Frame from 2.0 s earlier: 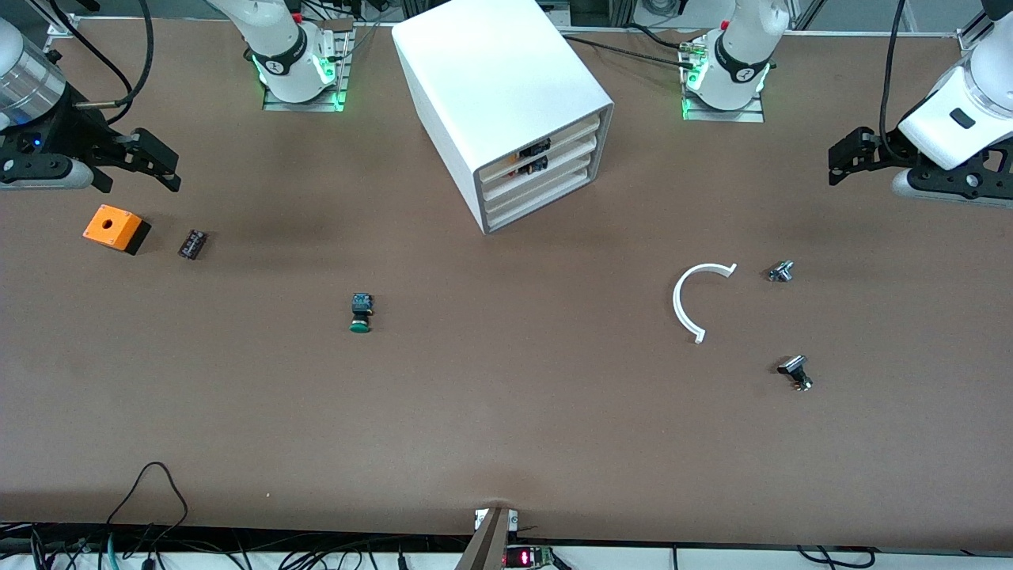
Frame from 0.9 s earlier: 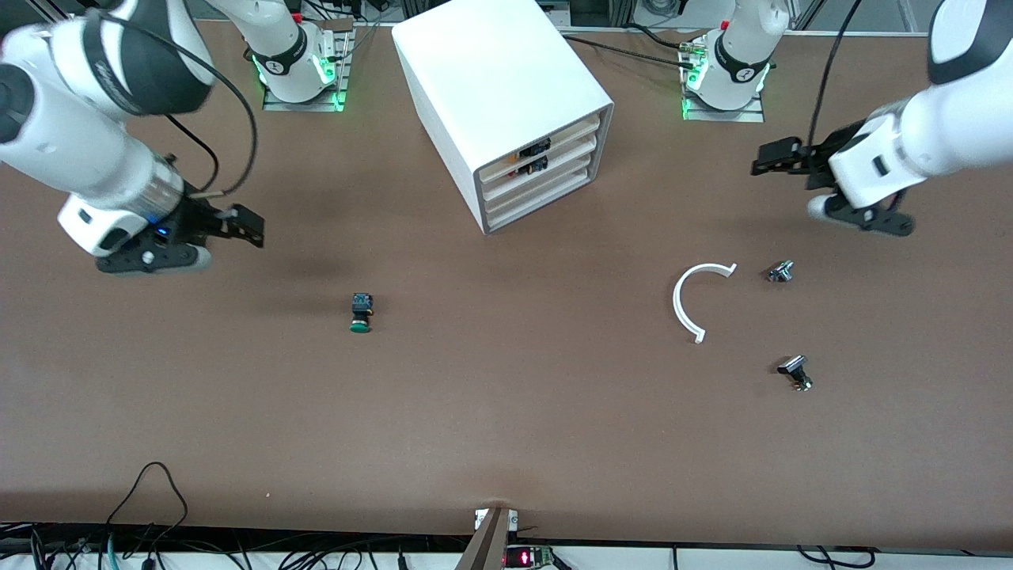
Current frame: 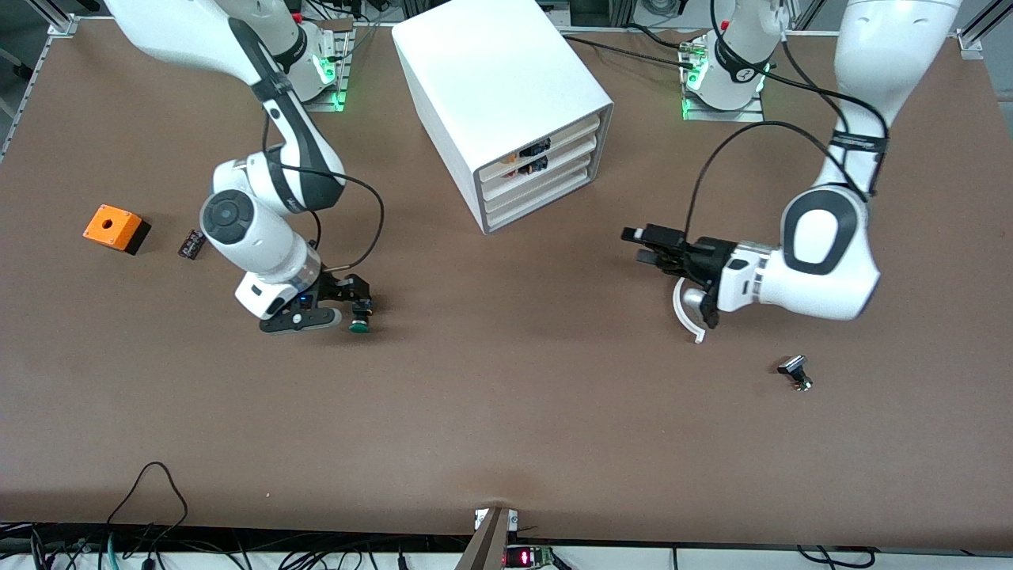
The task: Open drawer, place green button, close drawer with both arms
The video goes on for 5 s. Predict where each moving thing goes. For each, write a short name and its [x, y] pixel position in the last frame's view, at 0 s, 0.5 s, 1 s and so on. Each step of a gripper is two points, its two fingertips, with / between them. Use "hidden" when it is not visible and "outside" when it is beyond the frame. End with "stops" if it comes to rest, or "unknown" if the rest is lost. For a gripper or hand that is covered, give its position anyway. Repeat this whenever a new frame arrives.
green push button: [361, 312] [361, 312] [361, 312] [361, 312] [359, 312] [347, 321] [394, 307] [478, 277] [539, 254] [562, 251] [566, 255]
white drawer: [514, 161] [514, 161] [514, 161] [514, 161] [515, 162] [519, 168] [545, 199] [560, 219] stops
robot's left gripper: [621, 234]/[635, 254] [572, 198]/[577, 218] [555, 188]/[555, 203] [546, 177]/[547, 189] [541, 172]/[541, 174] [550, 188]/[550, 190] [575, 225]/[576, 227] [590, 243]/[591, 246] [608, 253]/[614, 268] [656, 259]/[683, 272] [694, 271]/[736, 274]
robot's right gripper: [317, 311]/[360, 304] [336, 313]/[376, 306] [352, 309]/[377, 304] [356, 309]/[374, 306] [356, 305]/[375, 306] [345, 306]/[366, 312] [396, 290]/[415, 303] [484, 262]/[499, 278] [546, 241]/[559, 257] [569, 241]/[579, 256] [571, 244]/[582, 260]

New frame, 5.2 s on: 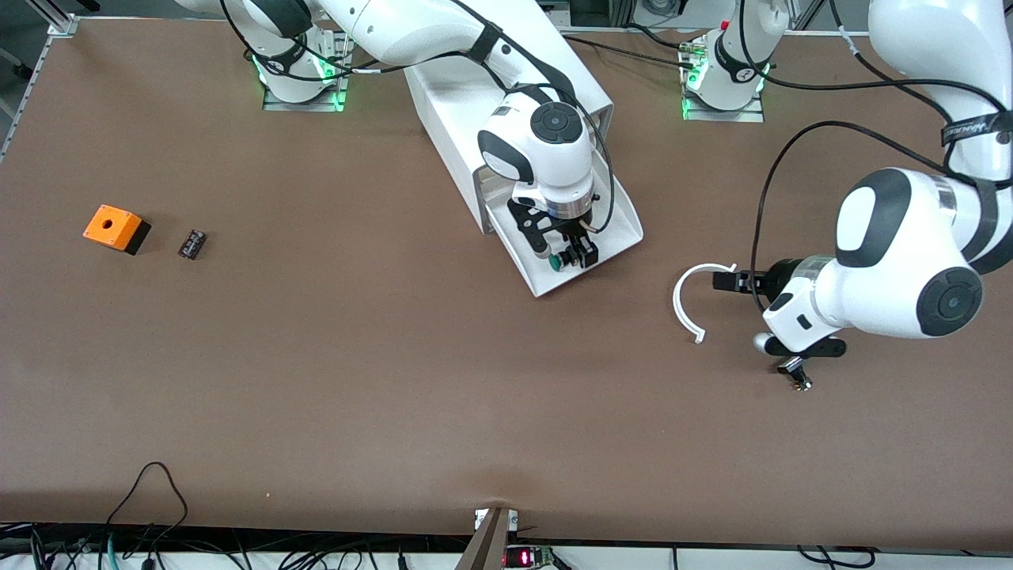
green push button: [567, 256] [568, 256] [570, 255] [570, 255] [570, 255] [567, 251] [553, 236] [541, 219] [532, 203] hidden hidden
white drawer: [562, 223] [562, 223] [562, 223] [562, 223] [562, 223] [559, 219] [545, 201] [533, 185] [522, 171] [515, 162] [514, 161]
robot's left gripper: [715, 278]/[762, 280] [754, 293]/[809, 294] [723, 311]/[774, 304] [622, 315]/[662, 300] [591, 297]/[629, 283] [576, 283]/[611, 270] [557, 268]/[593, 253] [541, 251]/[575, 237] [523, 235]/[558, 221] [514, 216]/[548, 202] [510, 211]/[545, 197]
robot's right gripper: [569, 241]/[585, 264] [537, 262]/[560, 298] [447, 274]/[482, 308] [301, 281]/[348, 304] [198, 279]/[252, 286] [149, 257]/[208, 261] [130, 250]/[192, 253] [112, 249]/[174, 253] [109, 248]/[172, 251] [105, 247]/[168, 251] [82, 225]/[149, 229]

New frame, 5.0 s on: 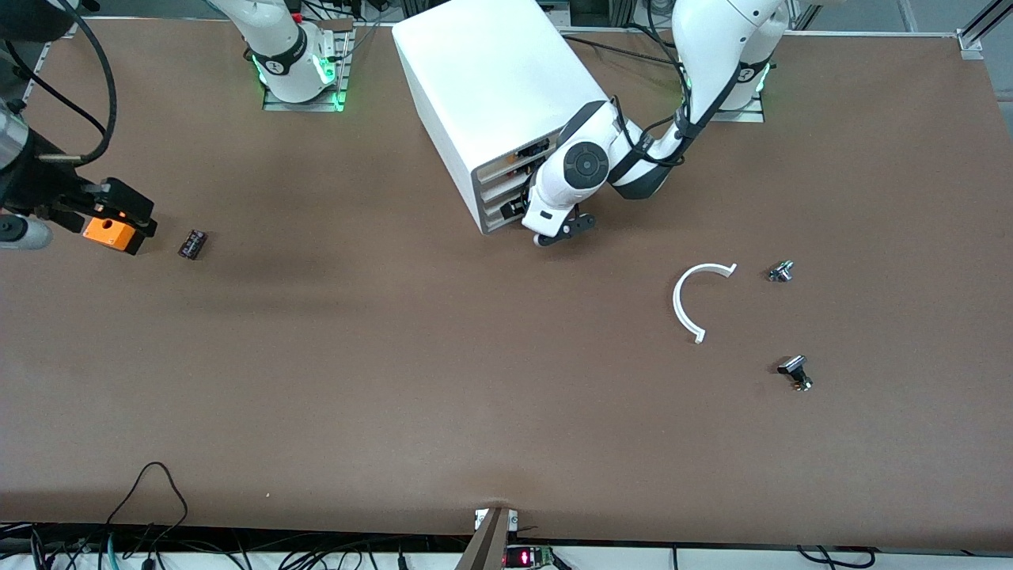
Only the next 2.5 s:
robot's left gripper: [511, 211]/[545, 197] [509, 211]/[543, 196] [558, 246]/[598, 231] [638, 262]/[690, 254] [710, 255]/[771, 260] [785, 234]/[847, 243]
robot's right gripper: [83, 226]/[150, 231] [70, 203]/[140, 208] [70, 196]/[139, 202] stops

